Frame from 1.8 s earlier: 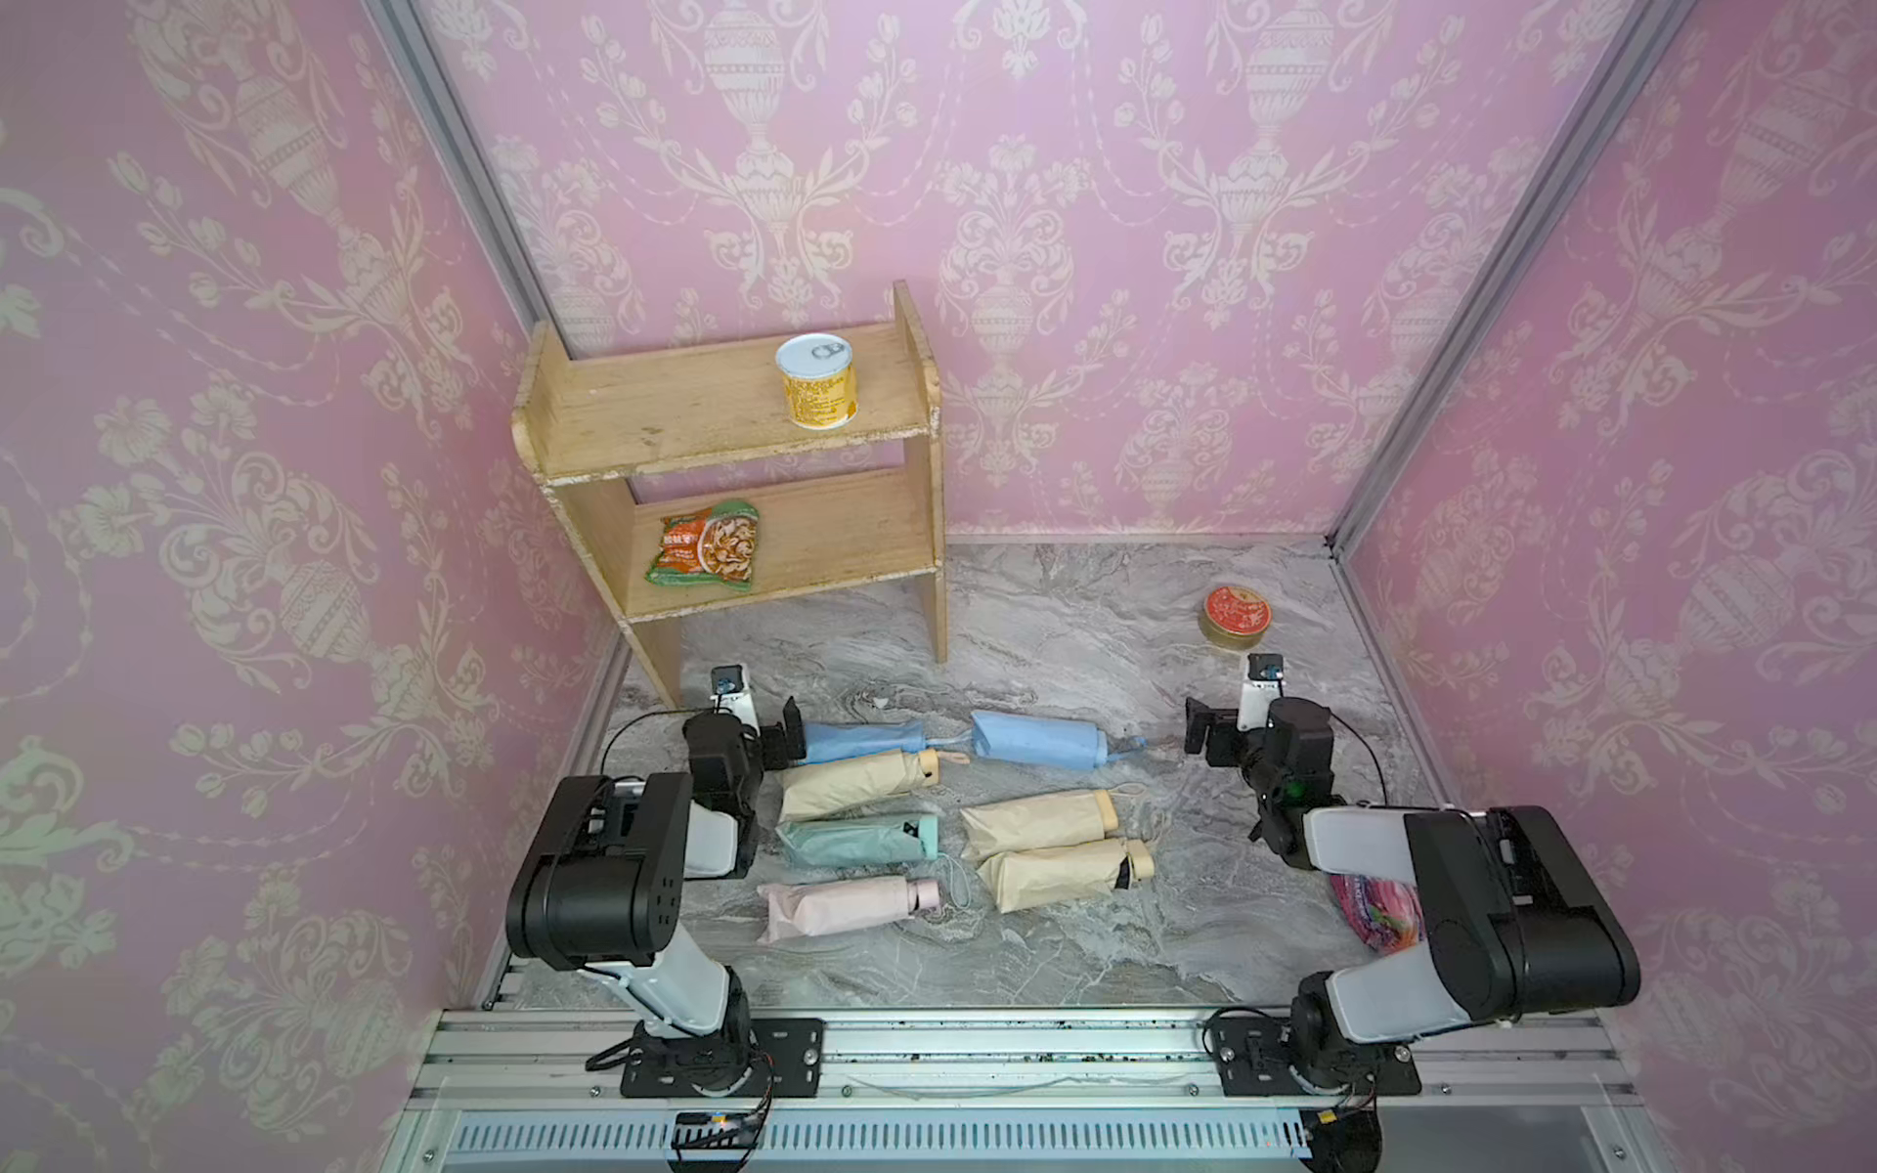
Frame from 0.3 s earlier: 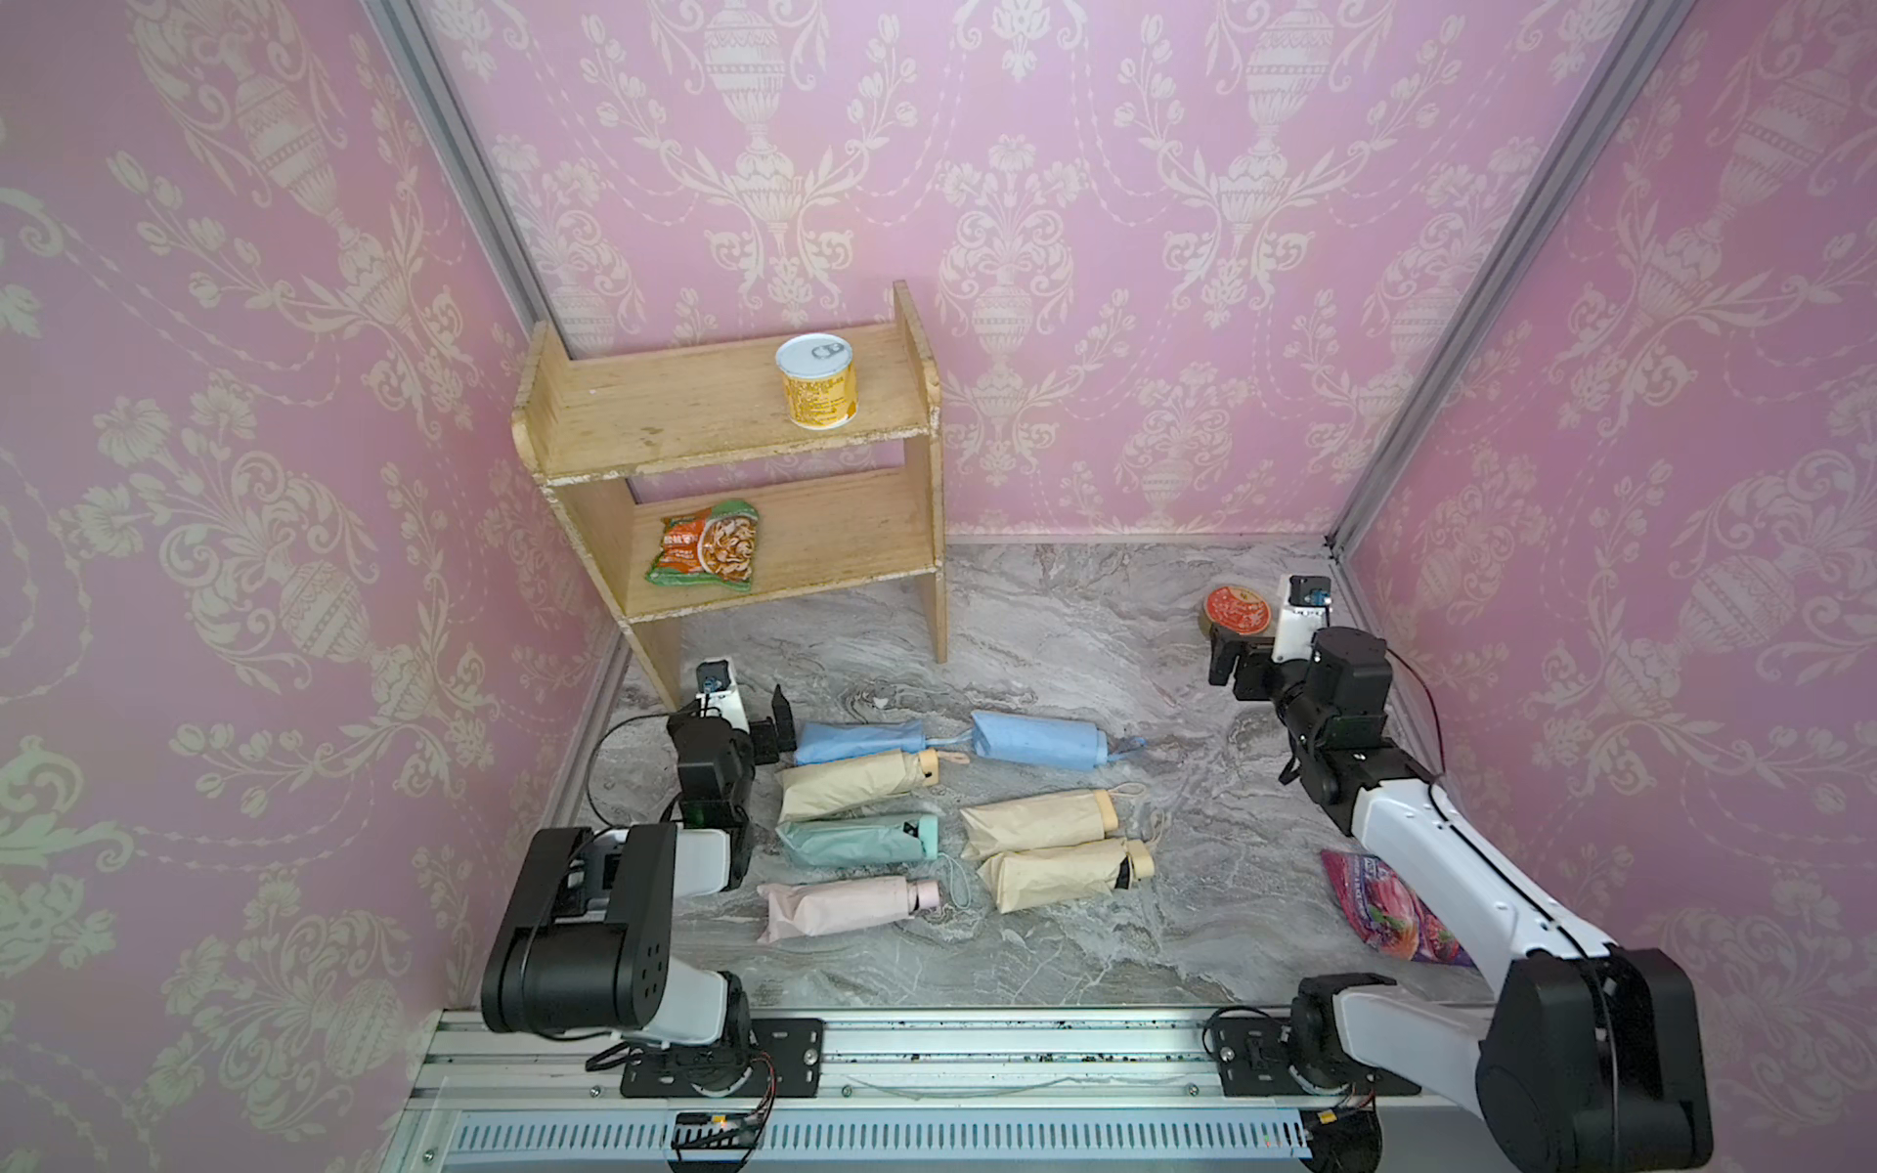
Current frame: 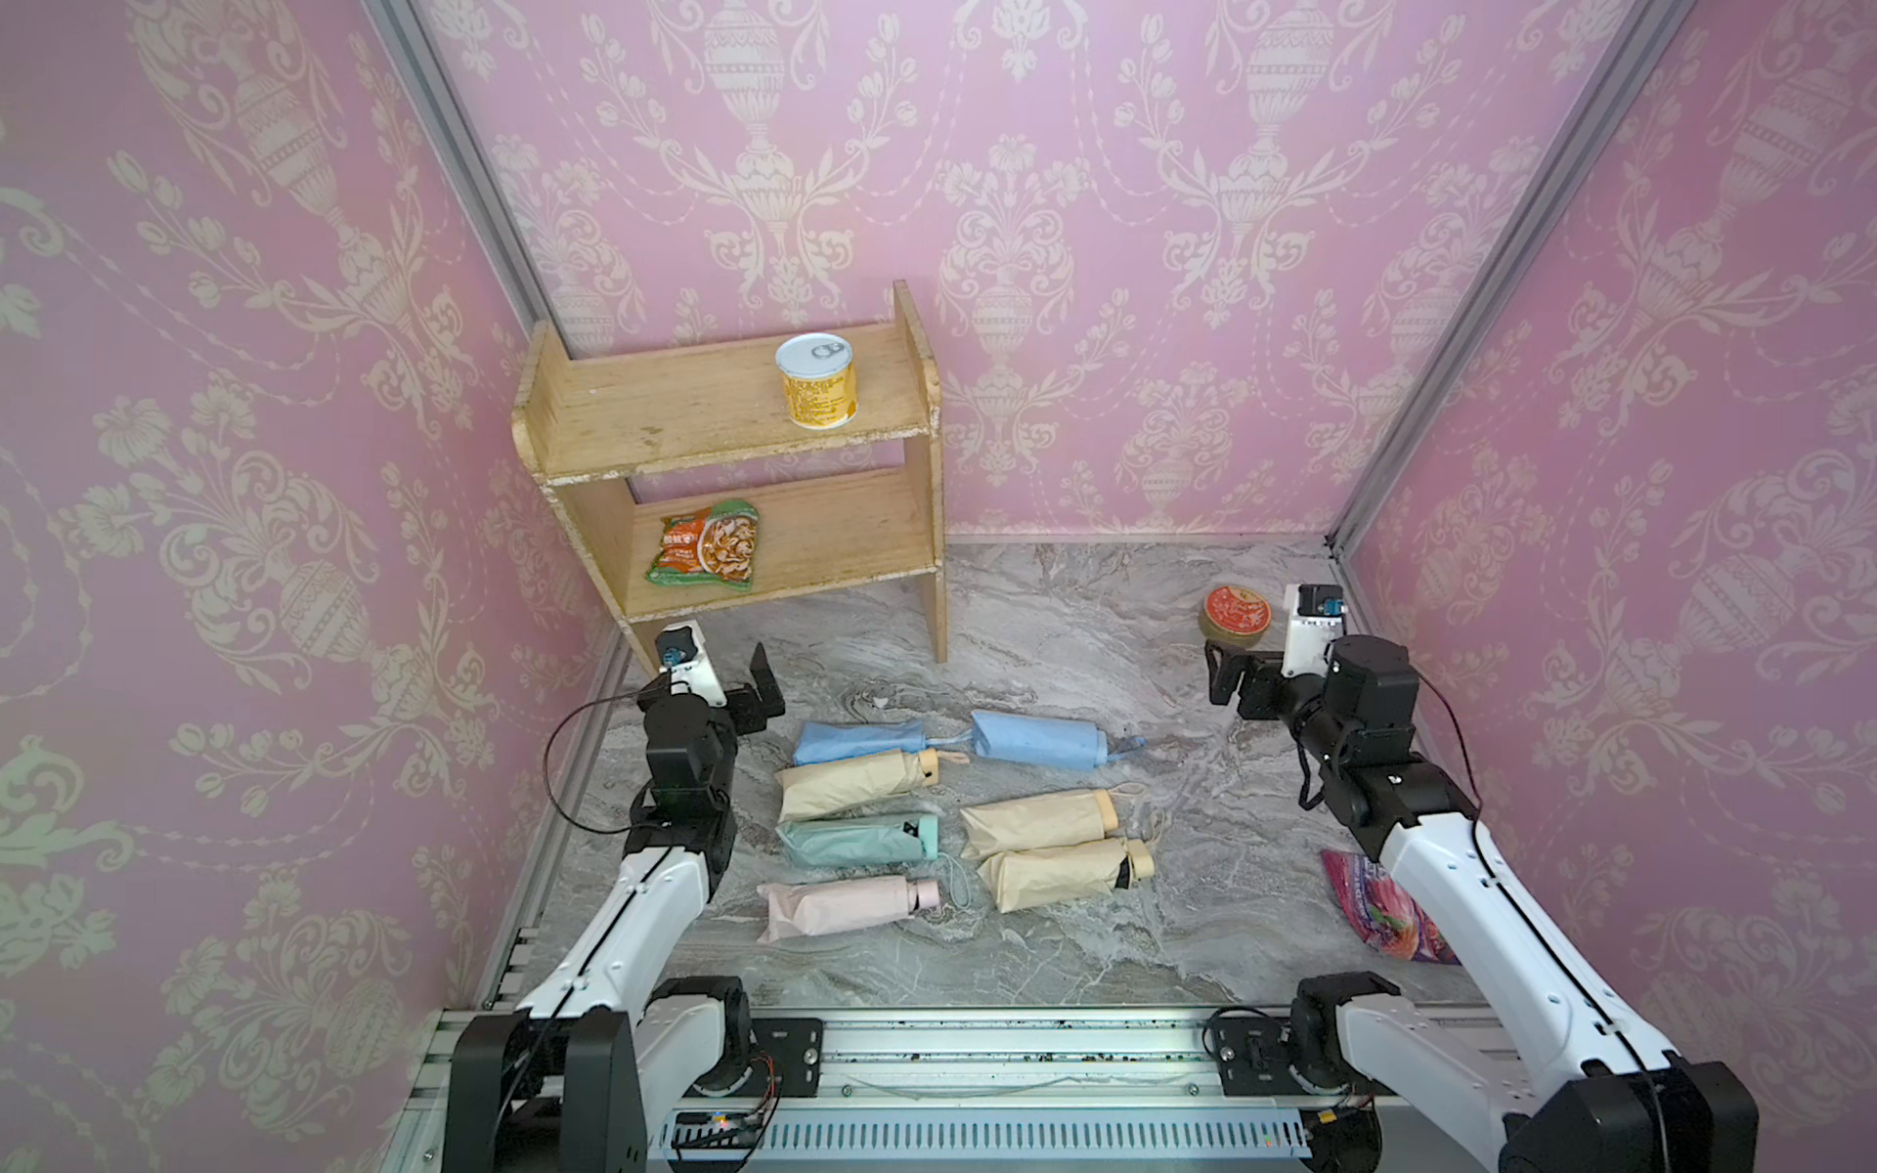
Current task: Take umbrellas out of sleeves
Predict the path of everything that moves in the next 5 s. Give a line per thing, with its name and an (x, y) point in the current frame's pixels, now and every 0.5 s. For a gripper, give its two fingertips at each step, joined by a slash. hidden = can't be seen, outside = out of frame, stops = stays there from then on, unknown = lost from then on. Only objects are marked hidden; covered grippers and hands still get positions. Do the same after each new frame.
light blue sleeve: (1038, 739) (1038, 739) (1038, 739) (1038, 739) (1041, 737) (1041, 736) (1046, 736) (1068, 736) stops
light blue folded umbrella: (1047, 742) (1047, 742) (1047, 742) (1047, 742) (1047, 742) (1047, 742) (1052, 740) (1079, 734) (1100, 731) (1120, 730) (1140, 730)
robot's left gripper: (683, 664)/(762, 648) (822, 678)/(879, 667) (918, 725)/(962, 708) (959, 721)/(992, 707) (972, 722)/(984, 716) (982, 712)/(984, 711) (984, 715)/(986, 714) (1010, 727)/(1011, 726) (1020, 718)/(1022, 717) stops
robot's right gripper: (1208, 644)/(1284, 645) (1182, 693)/(1243, 712) (1167, 724)/(1204, 761) (1143, 734)/(1167, 769) (1121, 738)/(1137, 762) (1120, 744)/(1127, 756) (1123, 740)/(1124, 741) (1160, 722)/(1160, 722) (1183, 713)/(1184, 714) (1201, 717)/(1201, 718) (1220, 721)/(1220, 722)

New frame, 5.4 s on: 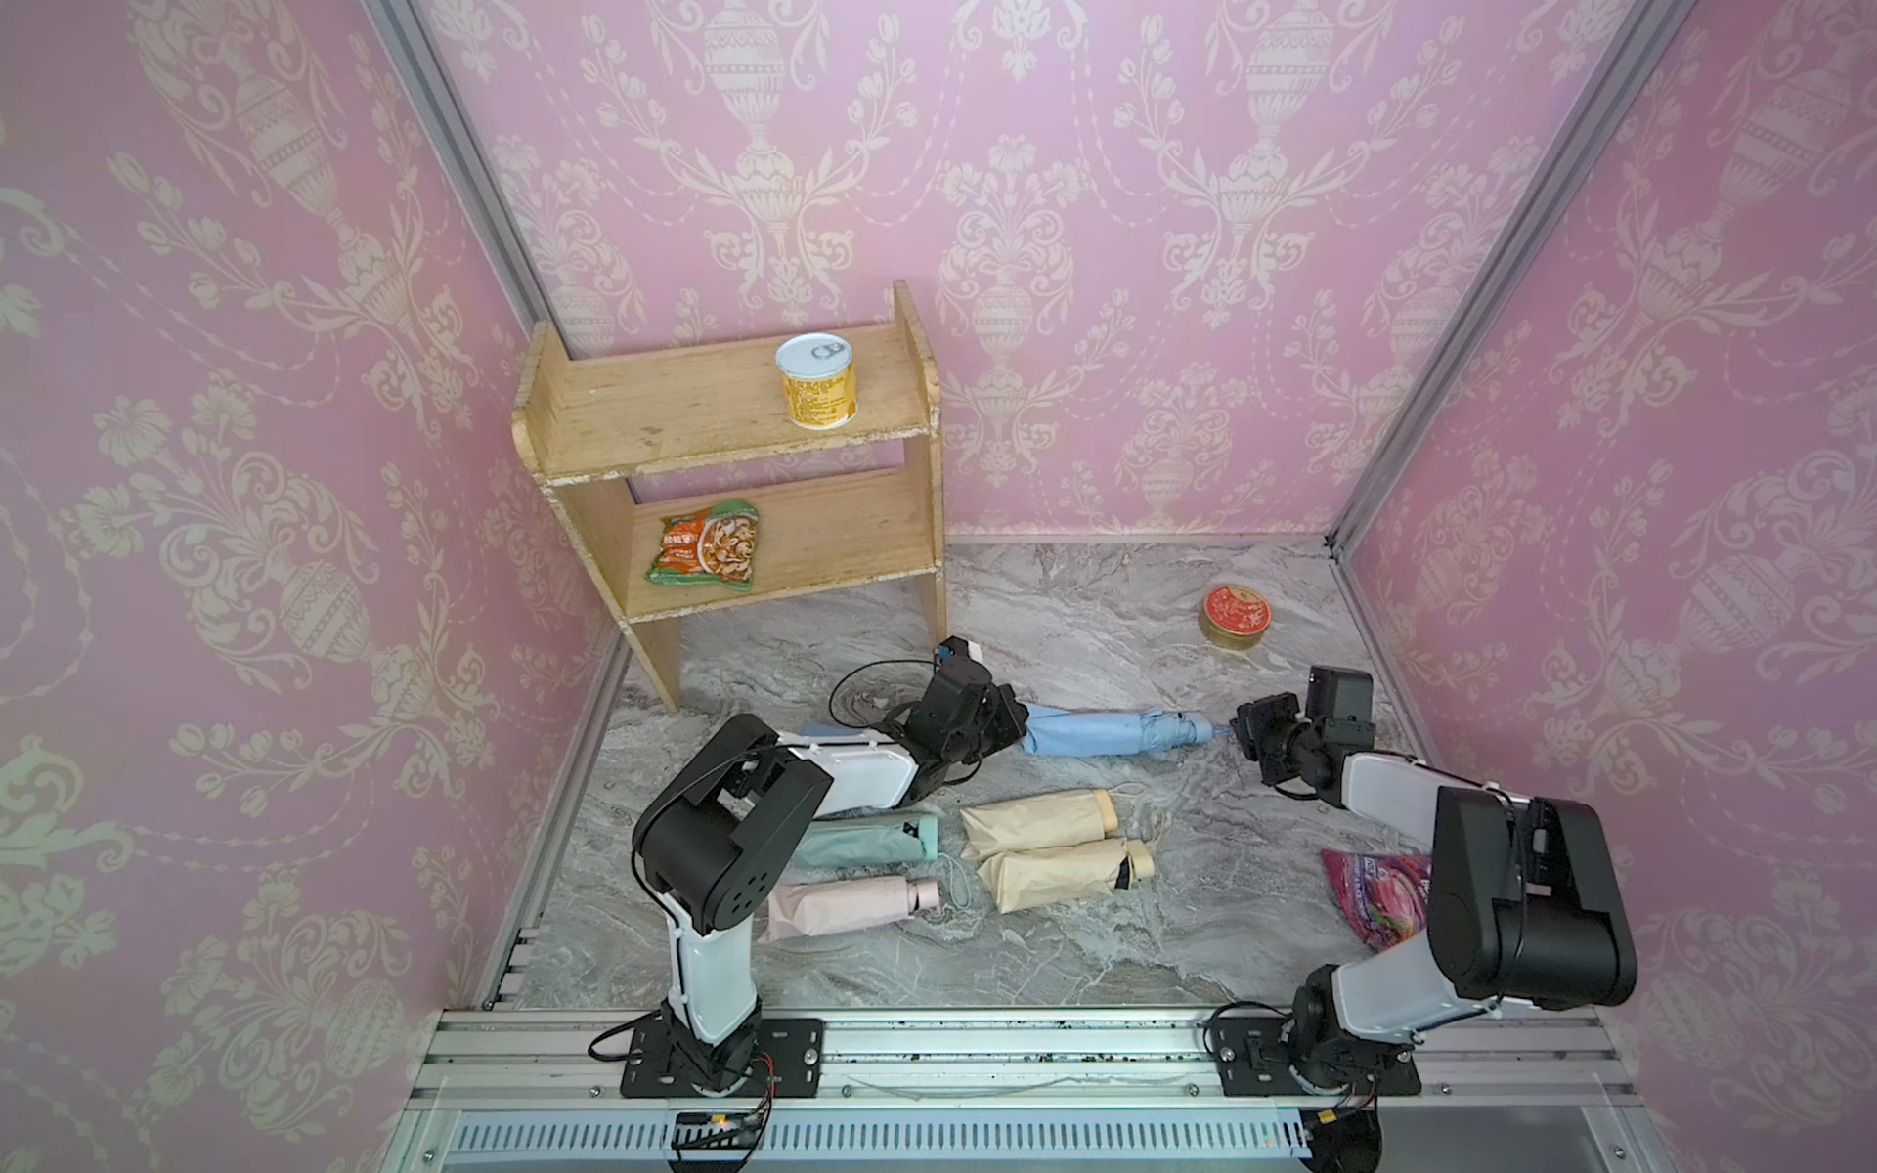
light blue folded umbrella: (1153, 730) (1168, 734) (1182, 737) (1201, 740) stops
robot's left gripper: (1024, 711)/(1026, 710) (1023, 712)/(1025, 711) (1022, 715)/(1023, 714) (1019, 714)/(1021, 713) (1010, 717)/(1021, 712) (986, 694)/(1024, 681) (939, 695)/(991, 685) (915, 744)/(967, 737) (939, 779)/(988, 776) (948, 794)/(990, 791) (955, 800)/(991, 798)
robot's right gripper: (1235, 721)/(1235, 722) (1250, 722)/(1251, 723) (1266, 729)/(1266, 730) (1288, 737)/(1289, 737) (1301, 734)/(1301, 744) (1307, 694)/(1320, 754) (1283, 693)/(1307, 757) (1204, 740)/(1236, 795) (1158, 773)/(1191, 818) (1133, 778)/(1162, 814) (1125, 779)/(1149, 811)

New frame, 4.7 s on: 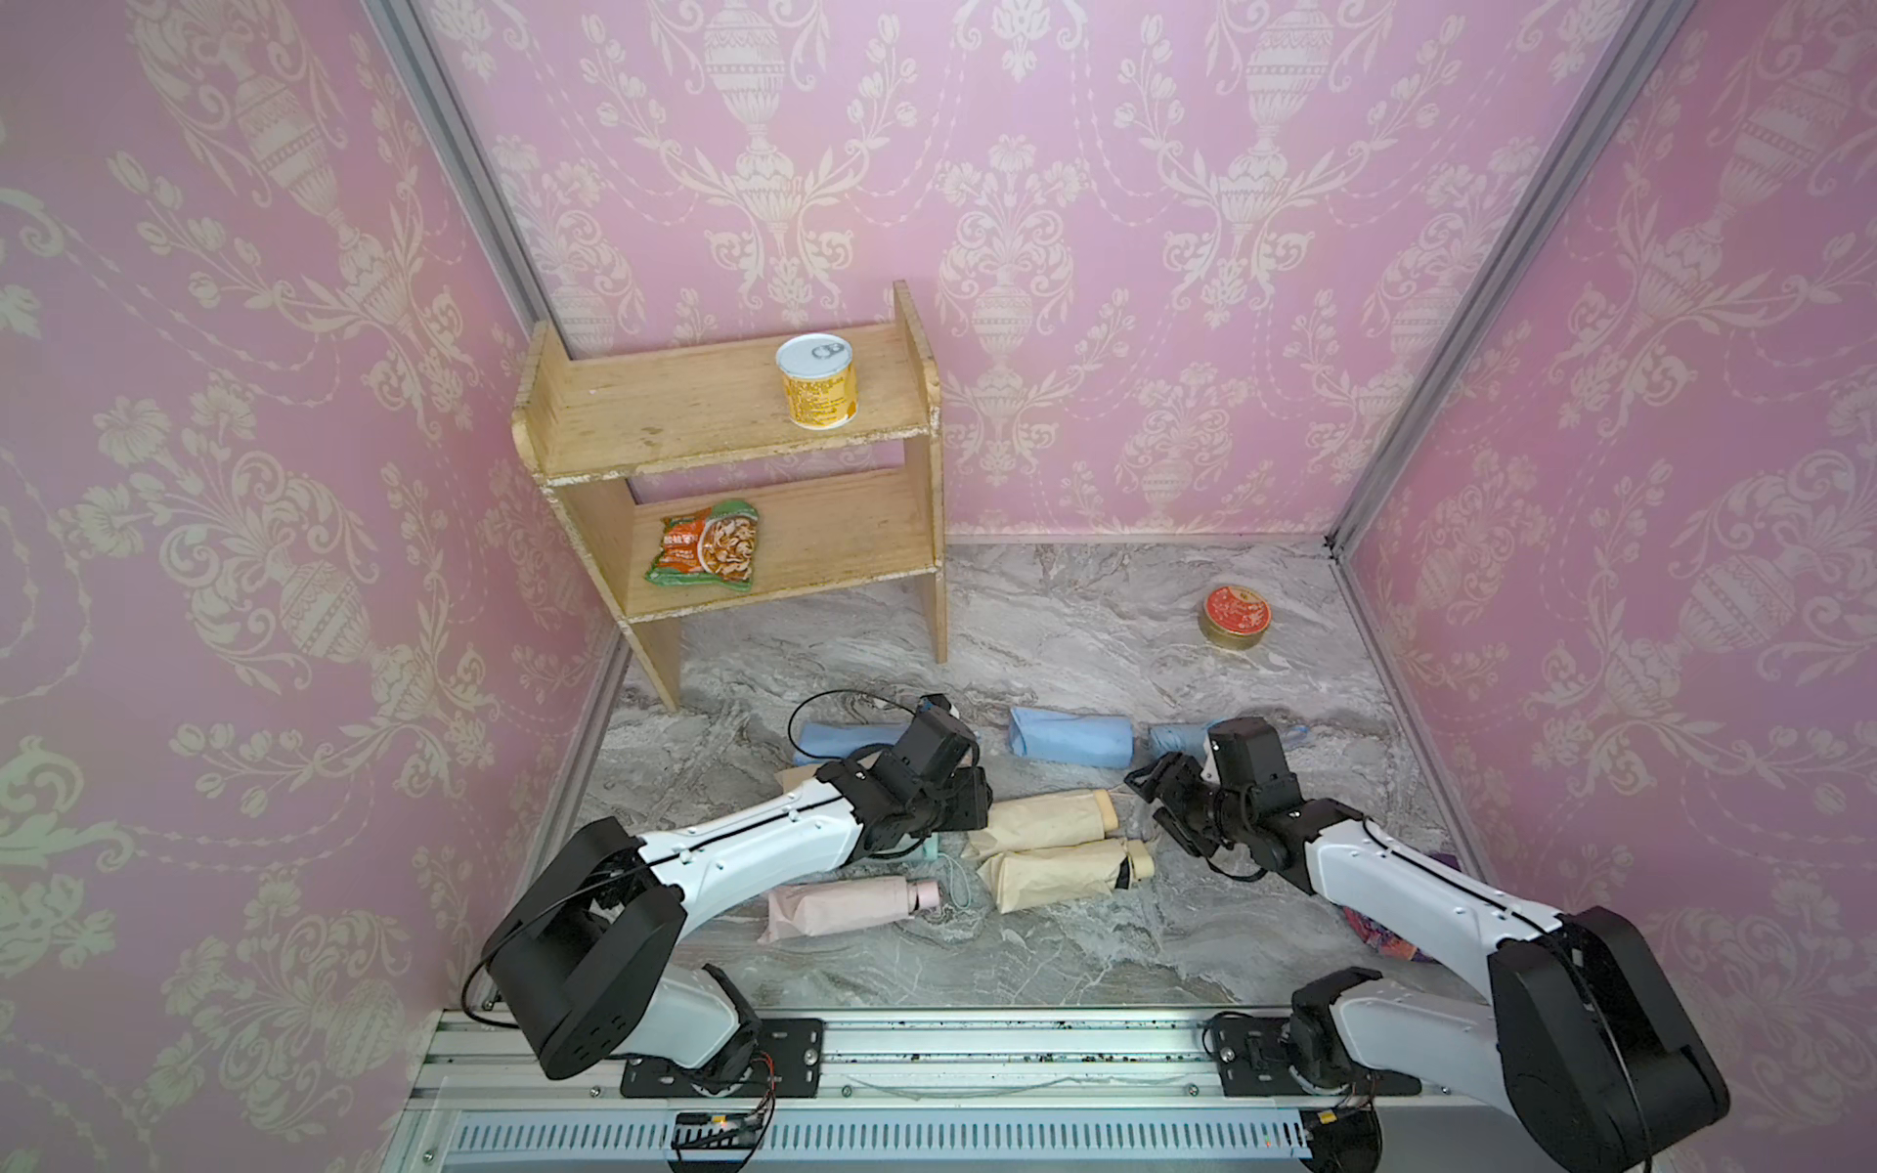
beige sleeve: (1038, 821) (1038, 821) (1038, 821) (1038, 821) (1041, 821) (1047, 818) (1053, 818) (1063, 814) (1077, 810) stops
beige folded umbrella: (1053, 818) (1053, 818) (1053, 818) (1053, 818) (1055, 818) (1065, 818) (1078, 818) (1092, 817) (1108, 813) (1123, 809) (1129, 809)
robot's left gripper: (953, 800)/(991, 797) (955, 805)/(990, 803) (964, 814)/(987, 813) (974, 813)/(977, 813) (979, 806)/(981, 806) (978, 804)/(980, 804) (984, 796)/(986, 796) (999, 788)/(1002, 788) (1015, 786)/(1018, 786) stops
robot's right gripper: (1127, 778)/(1154, 812) (1122, 779)/(1144, 810) (1115, 779)/(1130, 802) (1125, 789)/(1129, 796) (1133, 795)/(1133, 795) (1149, 788)/(1149, 789) (1167, 796)/(1167, 797) (1185, 793)/(1186, 794) (1201, 791)/(1201, 791) (1214, 788)/(1214, 789) (1220, 791)/(1221, 791)

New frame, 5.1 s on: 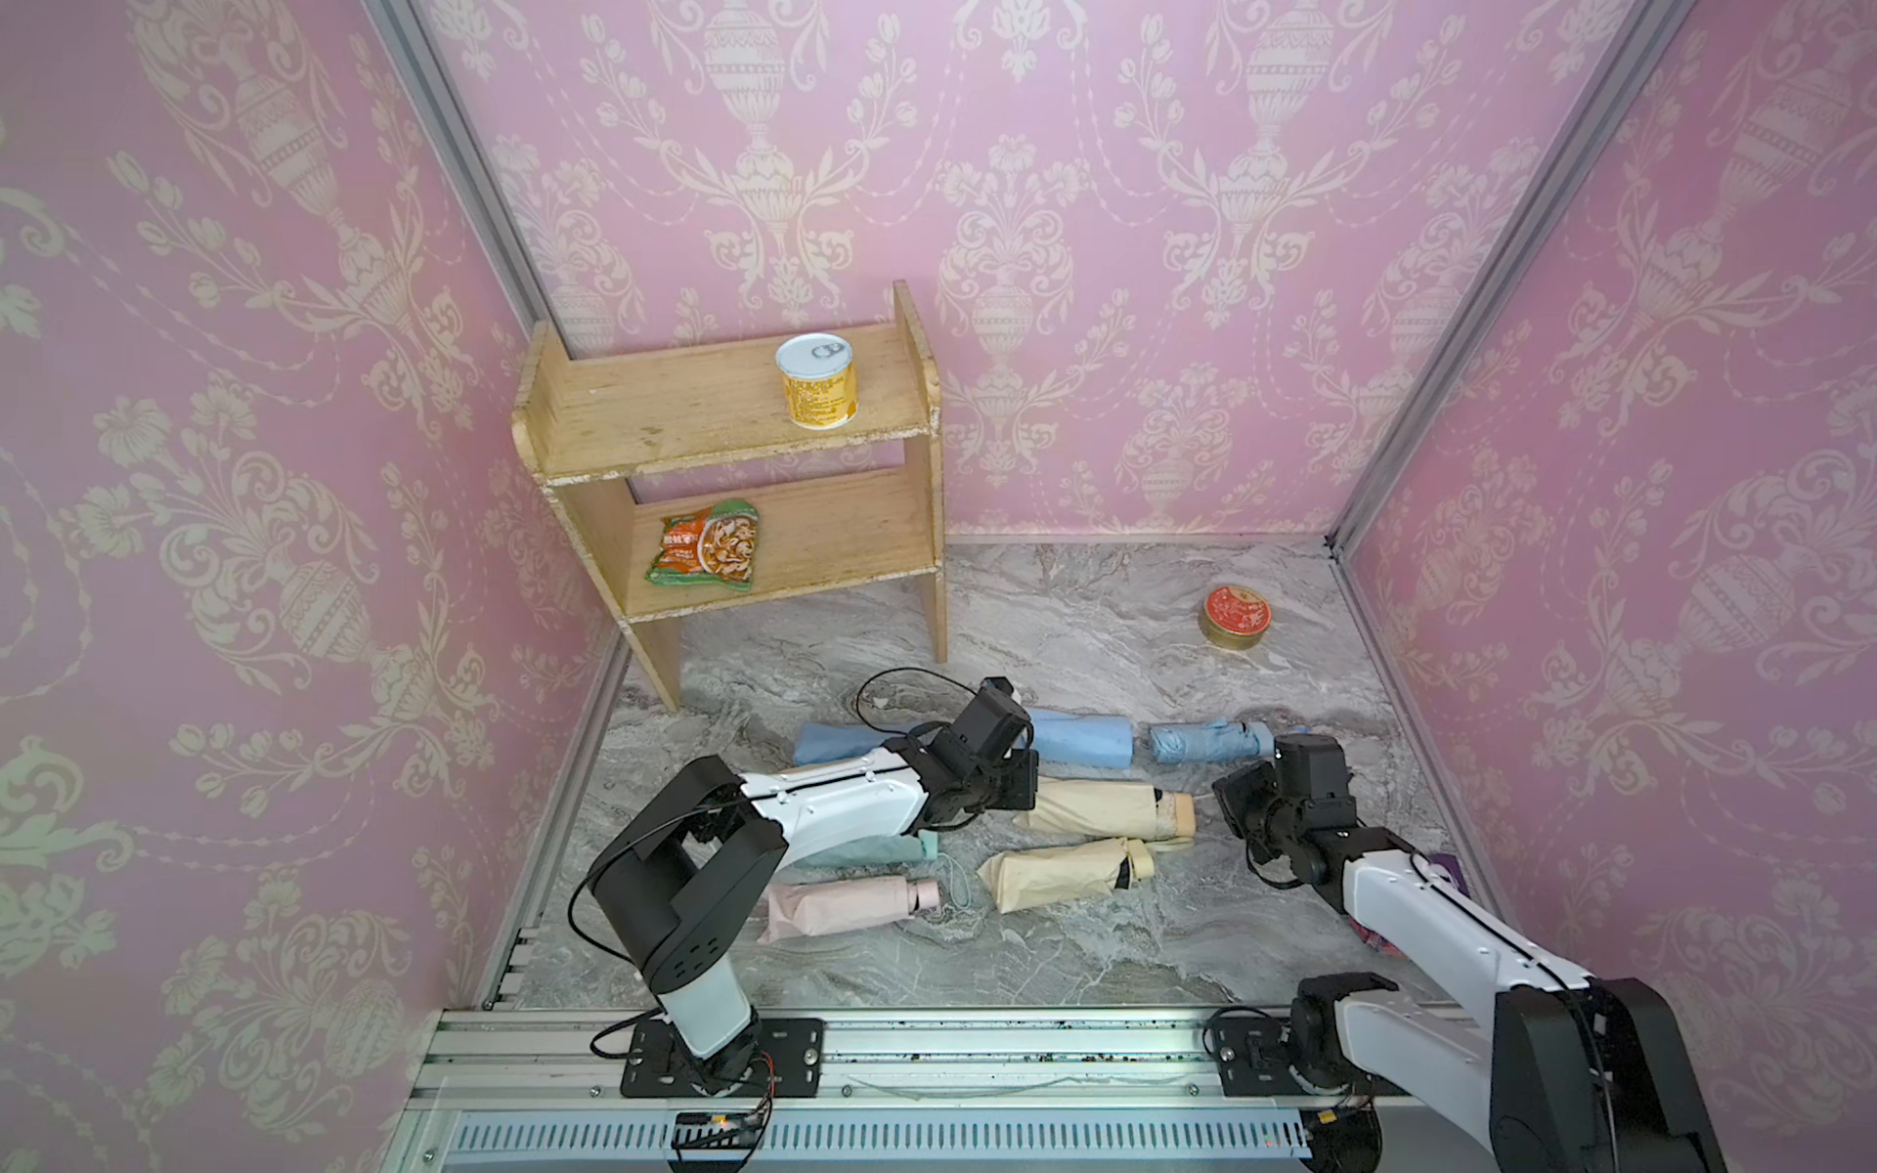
beige folded umbrella: (1129, 809) (1135, 809) (1142, 809) (1147, 809) (1158, 809) (1170, 809) (1179, 806) (1194, 804) (1208, 801) (1218, 798) (1227, 795)
robot's right gripper: (1221, 791)/(1221, 791) (1226, 791)/(1226, 791) (1232, 788)/(1232, 788) (1238, 787)/(1238, 788) (1247, 787)/(1247, 788) (1257, 783)/(1258, 784) (1266, 784)/(1266, 785) (1275, 777)/(1276, 778) (1286, 772)/(1286, 773) (1298, 770)/(1298, 770) (1307, 765)/(1307, 766)

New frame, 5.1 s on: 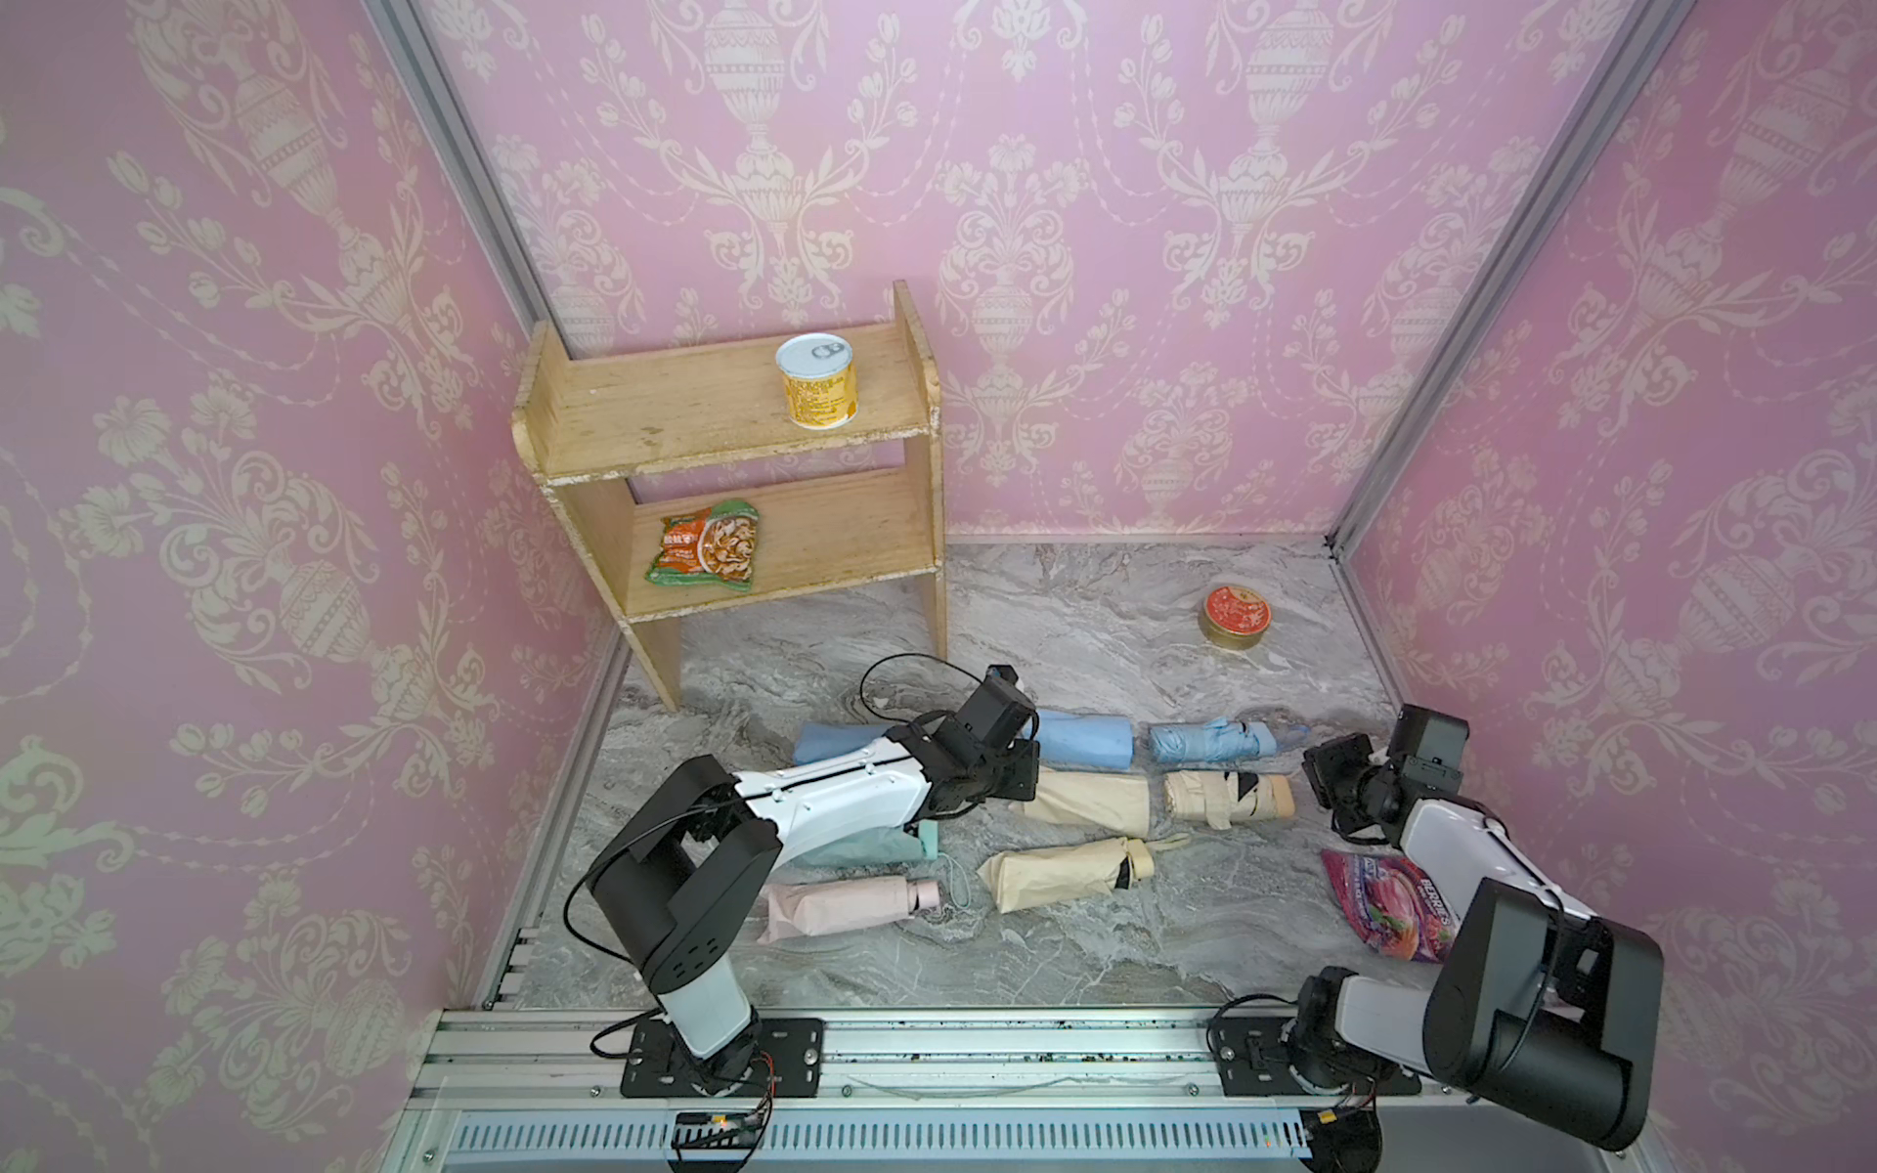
cream folded umbrella: (1082, 868) (1082, 868) (1082, 868) (1082, 868) (1082, 868) (1082, 868) (1083, 868) (1085, 868) (1097, 868) (1114, 869) (1133, 872)
robot's left gripper: (1022, 767)/(1026, 767) (998, 743)/(1040, 749) (974, 775)/(1019, 780) (985, 829)/(1029, 842) (987, 860)/(1021, 873) (992, 872)/(1012, 879) (996, 874)/(1009, 879) (1002, 873)/(1012, 877) (1008, 873)/(1010, 874) stops
robot's right gripper: (1307, 762)/(1308, 765) (1308, 723)/(1325, 771) (1250, 739)/(1275, 787) (1183, 821)/(1210, 866) (1147, 840)/(1176, 881) (1142, 839)/(1165, 875) (1133, 843)/(1150, 875) (1143, 842)/(1150, 863) (1155, 843)/(1161, 863) (1180, 847)/(1187, 867) (1195, 847)/(1202, 867)

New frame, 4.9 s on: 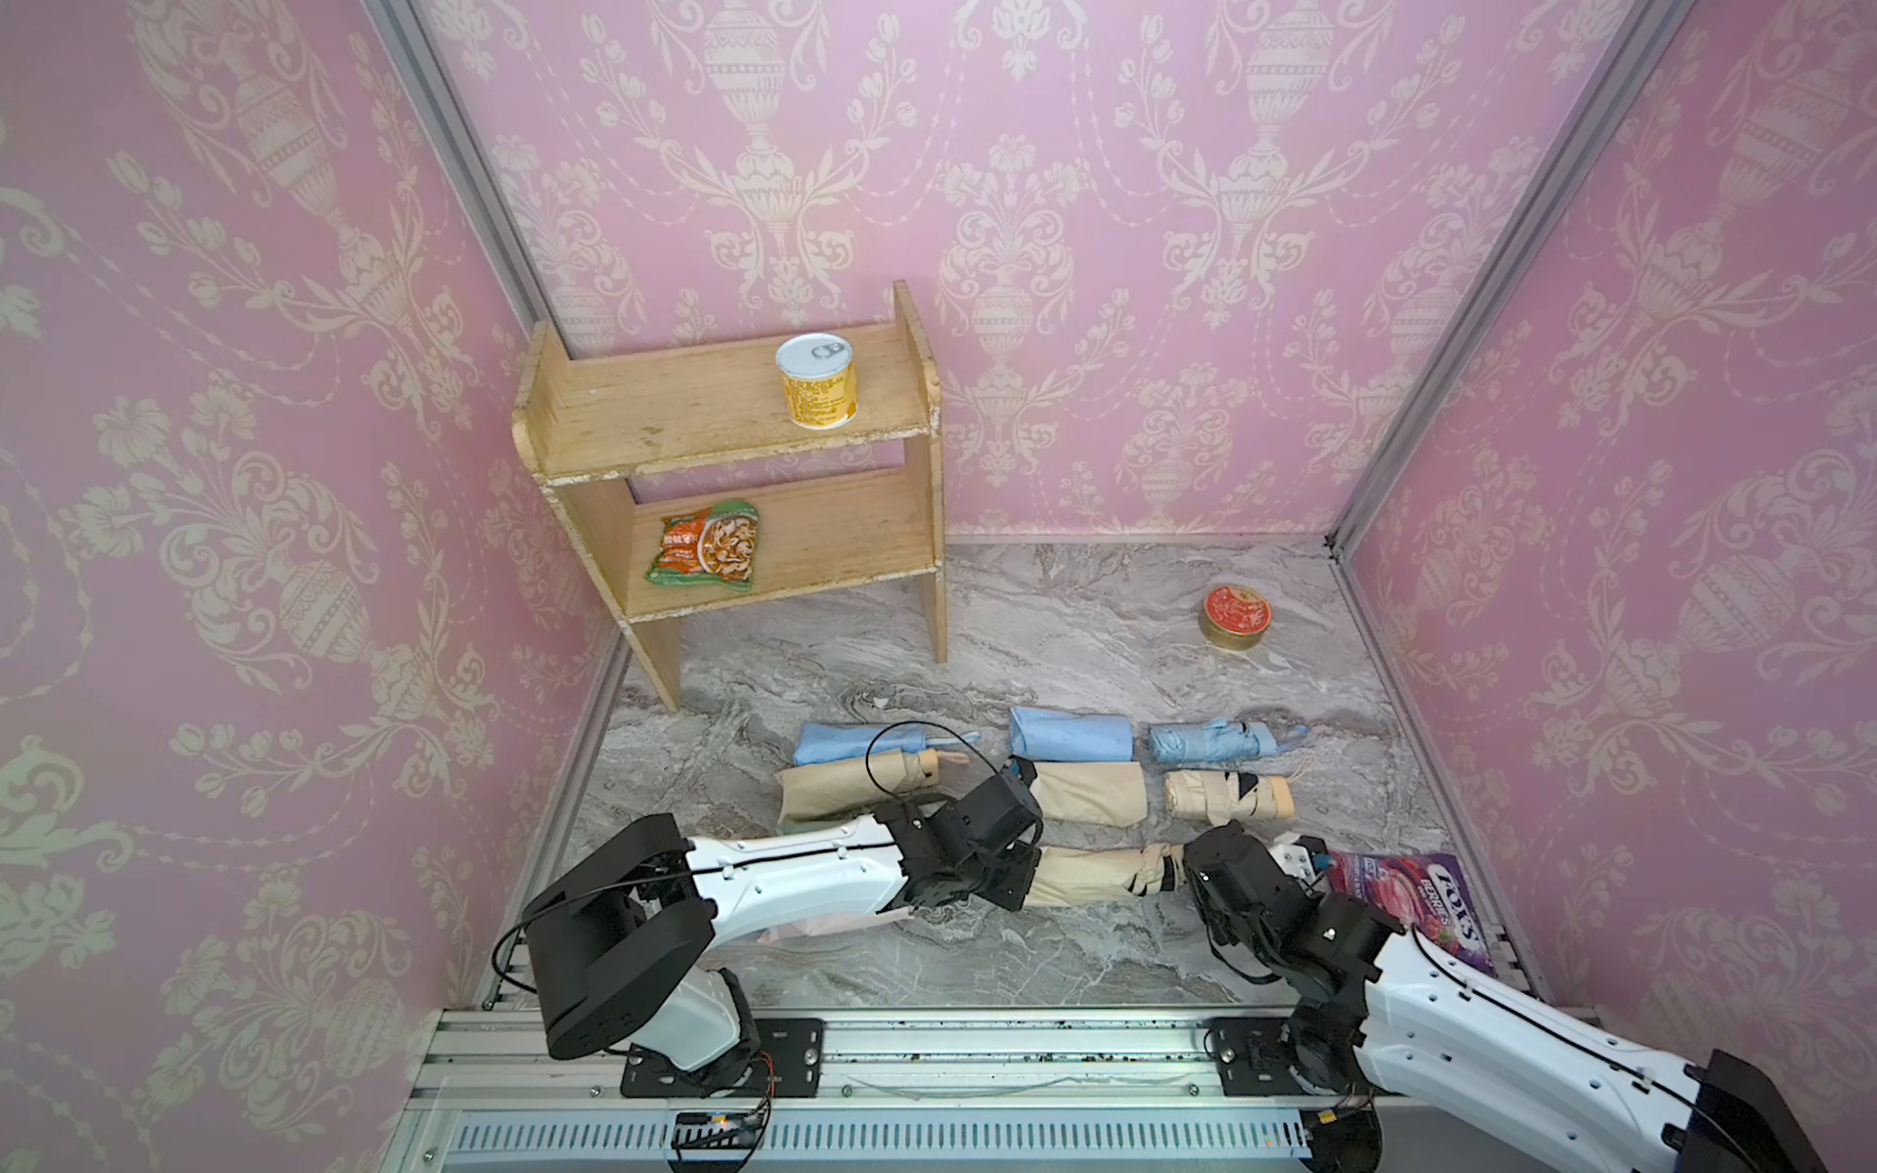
cream folded umbrella: (1129, 871) (1147, 874) (1164, 877) (1188, 877) (1217, 877) (1231, 878) stops
robot's left gripper: (1019, 867)/(1021, 868) (1022, 867)/(1024, 868) (1029, 866)/(1030, 867) (1030, 866)/(1032, 867) (1030, 866)/(1032, 867) (1030, 866)/(1032, 867) (1015, 858)/(1042, 870) (962, 802)/(1022, 826) (857, 771)/(929, 778) (832, 767)/(907, 765) (827, 763)/(902, 756)
robot's right gripper: (1191, 848)/(1199, 868) (1210, 845)/(1219, 865) (1226, 846)/(1236, 866) (1248, 845)/(1258, 865) (1277, 844)/(1287, 865) (1296, 846)/(1305, 868) (1297, 822)/(1319, 866) (1237, 723)/(1291, 776) (1072, 735)/(1142, 732) (1020, 751)/(1090, 734) (1011, 746)/(1081, 728)

